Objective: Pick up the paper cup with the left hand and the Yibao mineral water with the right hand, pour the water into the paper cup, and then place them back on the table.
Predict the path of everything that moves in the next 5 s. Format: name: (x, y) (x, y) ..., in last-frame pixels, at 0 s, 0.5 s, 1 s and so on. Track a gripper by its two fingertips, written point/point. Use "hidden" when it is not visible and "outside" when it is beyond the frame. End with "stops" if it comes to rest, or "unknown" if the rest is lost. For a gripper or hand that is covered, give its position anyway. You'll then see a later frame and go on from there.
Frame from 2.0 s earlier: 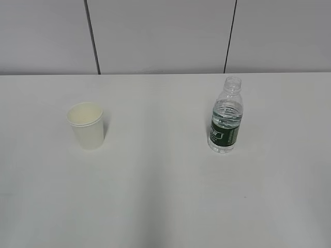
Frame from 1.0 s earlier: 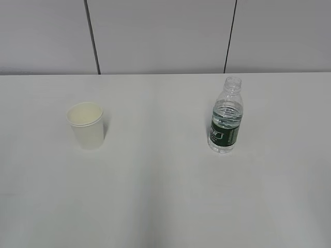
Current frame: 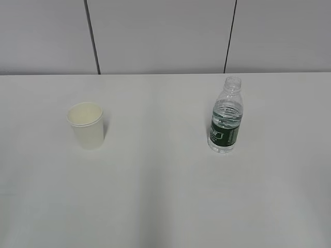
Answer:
robot's left gripper: outside outside outside outside outside (11, 123)/(30, 127) (44, 161)/(60, 168) (45, 164)/(61, 171) (54, 139)/(76, 147) (69, 128)/(90, 138) (84, 121)/(104, 130)
robot's right gripper: outside outside outside outside outside outside (294, 91)/(327, 84) (274, 104)/(302, 98) (267, 115)/(292, 111) stops

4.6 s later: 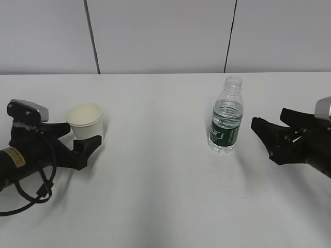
white paper cup: (87, 126) (87, 125) (87, 124) (88, 124) (89, 125) (89, 125) (91, 126) (94, 127) (102, 130) (129, 141) (140, 136)
robot's left gripper: (74, 127)/(95, 136) (84, 121)/(104, 129) (86, 121)/(102, 127) (88, 121)/(103, 127) (89, 122)/(104, 128) (89, 122)/(104, 128) (89, 122)/(104, 128) (90, 122)/(105, 128) (99, 126)/(112, 133) (129, 137)/(141, 147) (142, 133)/(154, 142)
robot's right gripper: (267, 115)/(293, 110) (267, 115)/(293, 110) (266, 118)/(291, 114) (259, 126)/(284, 120) (253, 120)/(281, 114) (239, 124)/(263, 119) (228, 122)/(249, 116) (222, 117)/(241, 111) (224, 115)/(240, 111) (224, 116)/(239, 111) (222, 113)/(237, 108)

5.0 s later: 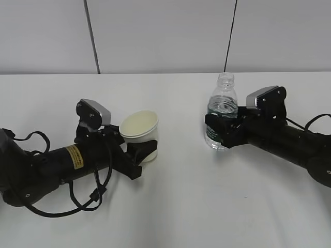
white paper cup: (140, 136) (149, 128) (158, 120) (170, 121) (169, 119) stops
clear water bottle with green label: (221, 113) (216, 96) (212, 78) (208, 71) (206, 69) (206, 68) (206, 66) (203, 64) (200, 66) (199, 68) (198, 69)
robot's left gripper: (142, 133)/(154, 142) (148, 122)/(160, 131) (160, 116)/(171, 126) (174, 117)/(184, 128) (172, 115)/(183, 125) (172, 114)/(183, 125) stops
robot's right gripper: (222, 113)/(237, 108) (220, 98)/(235, 90) (216, 85)/(230, 74) (213, 77)/(225, 63) (211, 75)/(220, 58) (209, 74)/(216, 55) (211, 71)/(217, 51) (211, 67)/(216, 47) (208, 71)/(211, 50) stops

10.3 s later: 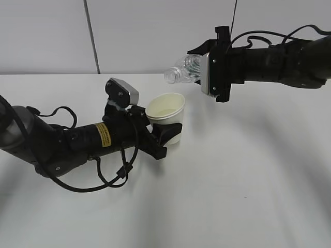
white paper cup: (165, 118) (163, 119) (161, 119) (152, 116) (141, 111) (125, 105) (104, 100) (103, 102) (102, 104) (102, 108) (102, 108)
clear water bottle with green label: (197, 67) (201, 67) (205, 67) (213, 72) (223, 79) (229, 84) (231, 90) (231, 91) stops
robot's left gripper: (169, 114)/(180, 124) (168, 116)/(179, 126) (166, 117)/(178, 126) (159, 114)/(171, 123) (148, 109)/(159, 117) (123, 101)/(134, 107) (107, 98)/(118, 103) (106, 101)/(117, 106) (104, 102)/(116, 107) (104, 106)/(115, 111) (104, 106)/(116, 111)
robot's right gripper: (206, 71)/(207, 50) (203, 70)/(210, 51) (211, 74)/(221, 59) (218, 67)/(232, 58) (230, 77)/(244, 72) (233, 83)/(247, 80) (234, 90)/(248, 88) (235, 93)/(250, 92) stops

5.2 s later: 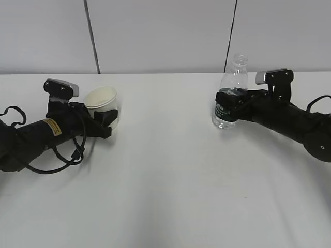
robot's left gripper: (104, 106)/(116, 111) (104, 106)/(116, 111) (104, 106)/(116, 111) (104, 106)/(116, 111) (101, 104)/(118, 112) (100, 104)/(118, 112) (101, 104)/(118, 111) (99, 98)/(117, 105) (98, 91)/(117, 98) (97, 85)/(116, 93) (96, 80)/(115, 87)
robot's right gripper: (235, 94)/(250, 92) (234, 96)/(249, 93) (234, 97)/(248, 94) (233, 98)/(248, 94) (233, 98)/(248, 94) (230, 99)/(249, 94) (228, 104)/(248, 98) (230, 94)/(250, 90) (232, 84)/(252, 79) (235, 70)/(256, 65) (241, 56)/(264, 51)

